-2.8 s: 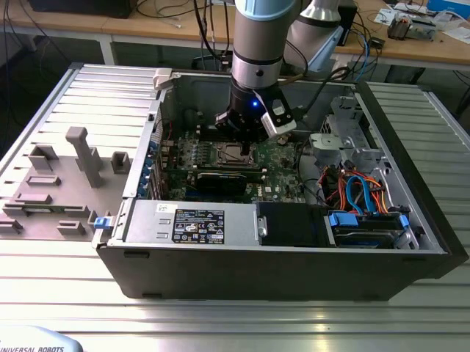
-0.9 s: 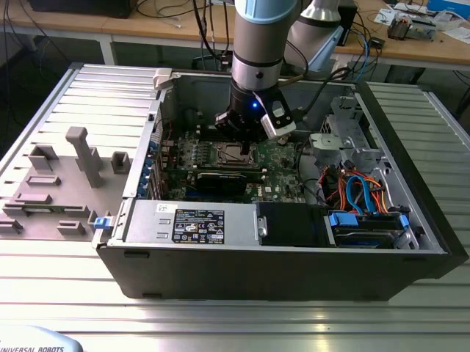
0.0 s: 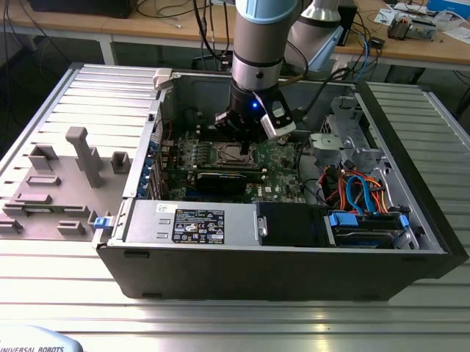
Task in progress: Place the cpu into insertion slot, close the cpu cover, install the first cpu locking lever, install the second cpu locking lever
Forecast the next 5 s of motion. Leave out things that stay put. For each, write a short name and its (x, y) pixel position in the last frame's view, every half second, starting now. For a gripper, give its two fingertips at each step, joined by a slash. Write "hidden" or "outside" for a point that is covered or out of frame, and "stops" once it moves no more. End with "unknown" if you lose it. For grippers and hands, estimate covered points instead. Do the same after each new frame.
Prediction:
gripper: (244, 152)/(244, 152) (243, 153)/(243, 153) (243, 154)/(243, 154) (240, 155)/(240, 155) (236, 156)/(235, 156) (230, 157)/(230, 157) (228, 158)/(228, 158) (224, 158)/(224, 158) stops

